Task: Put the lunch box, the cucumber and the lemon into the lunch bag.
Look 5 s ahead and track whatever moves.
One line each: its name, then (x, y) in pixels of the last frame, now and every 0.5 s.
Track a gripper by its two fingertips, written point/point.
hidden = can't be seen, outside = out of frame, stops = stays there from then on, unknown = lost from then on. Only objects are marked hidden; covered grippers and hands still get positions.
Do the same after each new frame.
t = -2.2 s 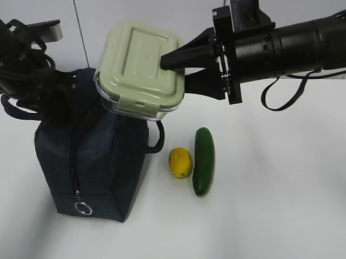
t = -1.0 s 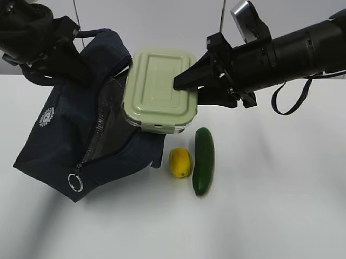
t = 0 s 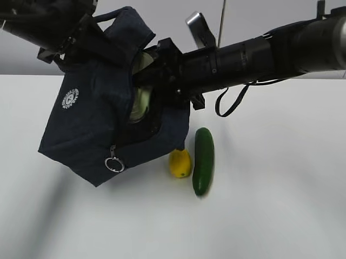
dark blue lunch bag: (115, 101) (113, 111) (112, 116) (111, 119) (111, 122) (114, 125) (111, 125) (101, 128) (92, 131) (78, 133) (67, 134)
lunch box with pale green lid: (129, 89) (125, 100) (123, 106) (122, 111) (121, 118) (122, 131) (120, 132) (110, 132) (99, 133) hidden hidden
robot's left gripper: (142, 51)/(142, 51) (146, 69)/(146, 69) (146, 70)/(146, 70) (147, 76)/(147, 76) (147, 76)/(147, 76) (146, 77)/(146, 76) (135, 74)/(135, 74) (109, 79)/(109, 79) (89, 96)/(90, 96) (66, 110)/(66, 110) (49, 110)/(49, 110)
robot's right gripper: (128, 84)/(139, 98) (125, 99)/(136, 111) (124, 110)/(134, 122) (123, 114)/(134, 125) (123, 116)/(134, 128) (118, 111)/(129, 126) (125, 97)/(133, 113) (128, 98)/(138, 111) (163, 83)/(180, 87) (173, 88)/(193, 87) (210, 130)/(232, 127)

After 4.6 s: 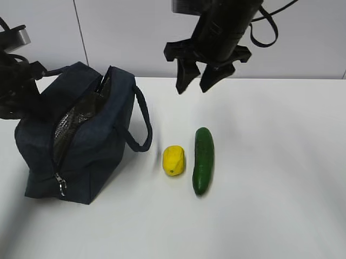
dark blue lunch bag: (76, 133) (65, 135) (62, 135) (62, 135) (62, 135) (62, 135) (63, 135) (65, 134) (67, 133) (75, 130) (83, 127)
green cucumber: (204, 161) (204, 161) (204, 161) (204, 161) (204, 161) (205, 161) (206, 157) (207, 152) (203, 144) (169, 126) (135, 108)
robot's left gripper: (63, 110)/(64, 110) (49, 111)/(49, 111) (49, 111)/(49, 111) (49, 112)/(49, 112) (48, 112)/(49, 112) (48, 112)/(49, 112) (48, 112)/(49, 112) (49, 112)/(50, 112) (61, 107)/(61, 107) (78, 91)/(78, 91) (88, 78)/(88, 78)
robot's right gripper: (178, 91)/(199, 90) (213, 135)/(236, 133) (210, 144)/(234, 145) (197, 149)/(218, 151) (195, 160)/(215, 162) (194, 156)/(213, 159) (196, 156)/(216, 157) (199, 158)/(215, 159) (200, 138)/(217, 139) (143, 89)/(160, 96) (111, 69)/(127, 81)

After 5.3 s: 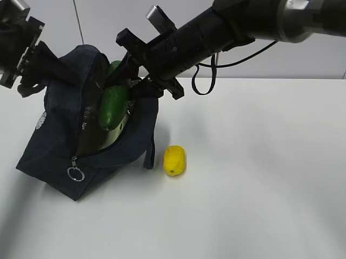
dark blue lunch bag: (88, 125) (88, 125) (88, 125) (83, 129) (78, 130) (75, 130) (71, 131) stops
lunch box with pale green lid: (99, 132) (99, 132) (99, 132) (92, 133) (87, 135) (83, 136) (79, 137) stops
green cucumber: (114, 96) (110, 105) hidden hidden hidden hidden hidden hidden hidden hidden hidden
yellow lemon: (174, 160) (174, 160) (174, 160) (174, 160) (174, 160) (174, 160) (174, 160) (175, 160) (178, 160) (179, 159) (173, 145)
robot's left gripper: (90, 74)/(90, 74) (90, 73)/(90, 73) (90, 73)/(90, 73) (85, 82)/(85, 82) (69, 98)/(69, 98) (59, 101)/(59, 100) (56, 101)/(56, 101) stops
robot's right gripper: (107, 87)/(122, 98) (101, 96)/(116, 108) (98, 91)/(118, 107) (93, 95)/(113, 111) (141, 105)/(165, 110) (160, 122)/(185, 123) (162, 149)/(188, 150) (164, 166)/(190, 166) (166, 171)/(191, 171) (171, 170)/(191, 170) (166, 162)/(184, 162)

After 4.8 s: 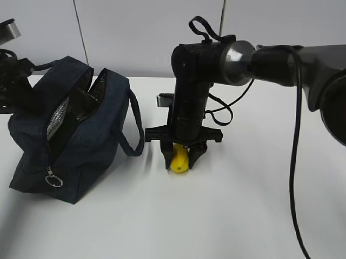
dark blue lunch bag: (70, 131) (70, 131) (70, 131) (70, 131) (70, 131) (70, 131) (70, 131) (70, 131) (73, 130) (99, 118) (130, 109)
lunch box with pale green lid: (78, 137) (78, 137) (78, 137) (78, 137) (78, 137) (78, 137) (80, 136) (82, 135) (90, 134) (112, 126) (140, 118)
yellow lemon: (180, 158) (158, 117) (95, 78) (94, 88) (60, 128) (57, 131) (58, 131) (58, 131) (62, 130) hidden hidden
robot's left gripper: (56, 101)/(56, 101) (56, 101)/(56, 101) (56, 100)/(56, 100) (56, 99)/(56, 99) (56, 99)/(56, 99) (56, 99)/(56, 99) (56, 99)/(56, 99) (56, 99)/(56, 99) (64, 97)/(64, 97) (79, 91)/(79, 91) (123, 76)/(123, 76)
robot's right gripper: (171, 168)/(189, 168) (147, 128)/(167, 131) (77, 81)/(97, 94) (76, 89)/(94, 102) (68, 91)/(94, 108) (91, 86)/(117, 98) (106, 89)/(133, 96) (110, 111)/(135, 117) (123, 114)/(129, 115) (136, 107)/(136, 107) (171, 85)/(171, 85)

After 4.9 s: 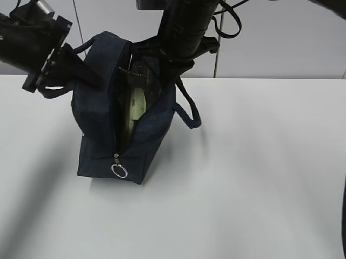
dark blue lunch bag: (122, 108) (174, 112) (191, 124) (192, 127) (192, 131) stops
lunch box with pale green lid: (132, 118) (181, 120) (191, 129) (193, 131) (196, 133) stops
robot's left gripper: (115, 78)/(115, 78) (168, 81)/(168, 81) (183, 99)/(183, 99) (182, 100)/(184, 97) (175, 111)/(188, 90) (150, 74)/(161, 51) (110, 72)/(123, 62) (68, 76)/(83, 74) (66, 77)/(81, 76) (80, 88)/(95, 90) (77, 88)/(92, 90)
robot's right gripper: (164, 84)/(164, 84) (211, 82)/(211, 82) (225, 89)/(225, 89) (224, 95)/(225, 94) (213, 93)/(232, 87) (215, 48)/(237, 43) (215, 24)/(238, 20) outside (300, 79)/(323, 70) (273, 158)/(292, 146) (252, 202)/(268, 187)

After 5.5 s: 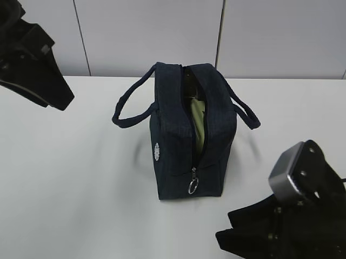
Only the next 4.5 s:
robot's right gripper: (218, 245)/(227, 227) (190, 227)/(200, 213) (184, 215)/(196, 201) (180, 199)/(194, 189) (179, 190)/(194, 181) (185, 186)/(191, 183) (188, 184)/(188, 184) (184, 179)/(184, 179) (189, 169)/(189, 169) (189, 192)/(203, 176)

